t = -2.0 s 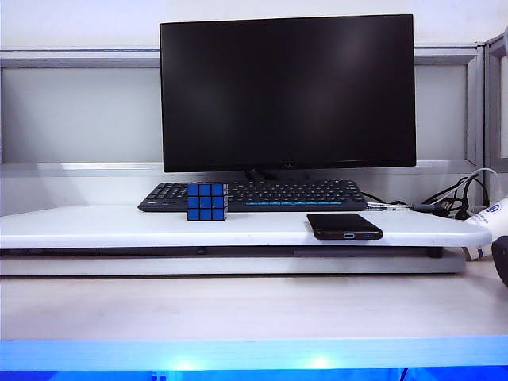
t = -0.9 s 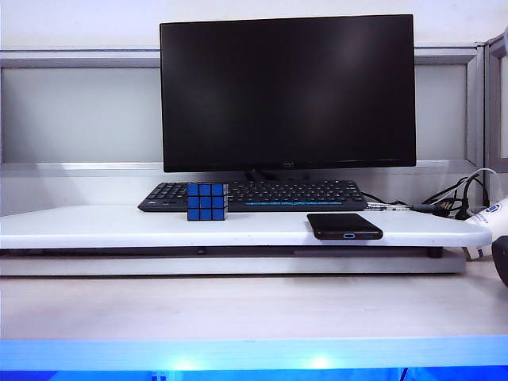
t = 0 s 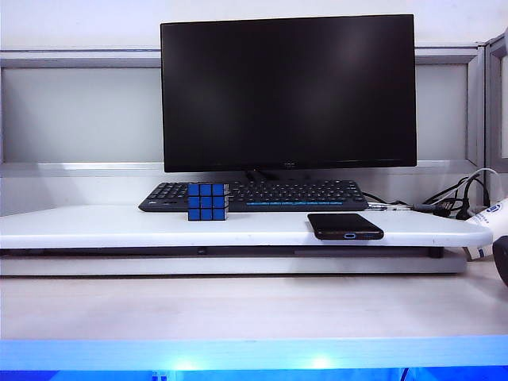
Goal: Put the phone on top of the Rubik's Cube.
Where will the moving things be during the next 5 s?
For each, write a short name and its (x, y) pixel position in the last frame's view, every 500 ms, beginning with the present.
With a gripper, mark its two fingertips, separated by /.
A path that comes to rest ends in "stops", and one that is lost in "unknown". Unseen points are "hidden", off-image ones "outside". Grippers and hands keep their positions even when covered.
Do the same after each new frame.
black smartphone: (344, 225) (344, 225) (344, 225) (344, 225) (344, 225) (344, 225) (344, 225) (343, 224) (339, 212) (308, 173) (264, 134)
robot's right gripper: outside outside (506, 64)/outside (463, 114)/(504, 206) (380, 144)/(413, 222) (365, 197)/(402, 269) (347, 204)/(379, 268) (359, 227)/(364, 239) (356, 216)/(358, 221) (325, 172)/(327, 176) (281, 125)/(282, 130)

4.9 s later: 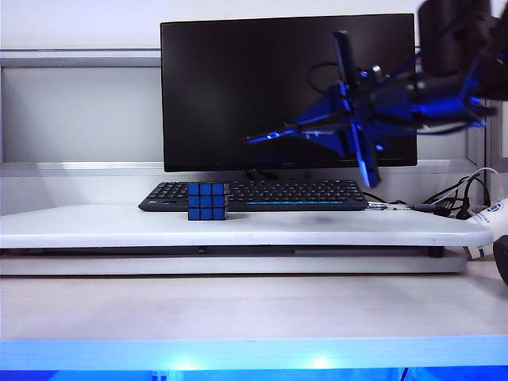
black smartphone: (271, 133) (243, 139) (221, 148) (213, 165) (213, 175) (213, 168) (211, 172) (210, 175) (208, 173) (208, 179) (208, 180)
robot's right gripper: (286, 129)/(287, 134) (255, 125)/(257, 129) (232, 143)/(234, 147) (222, 161)/(224, 165) (222, 173)/(223, 177) (224, 171)/(225, 175) (220, 168)/(222, 172) (218, 171)/(220, 175) (217, 165)/(221, 177) (214, 163)/(221, 184) (211, 160)/(225, 203)

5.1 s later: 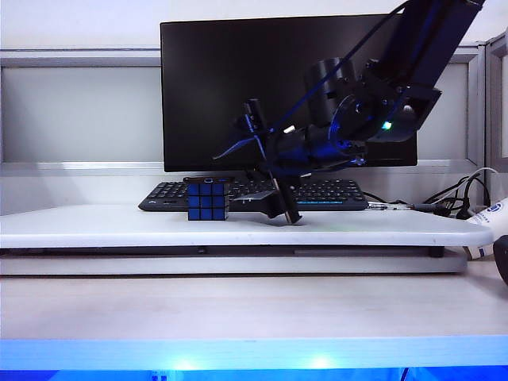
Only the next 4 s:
robot's right gripper: (214, 160)/(228, 203) (257, 156)/(270, 196) (276, 128)/(286, 168) (316, 87)/(336, 118) (380, 89)/(397, 98) (469, 87)/(469, 87) outside outside outside

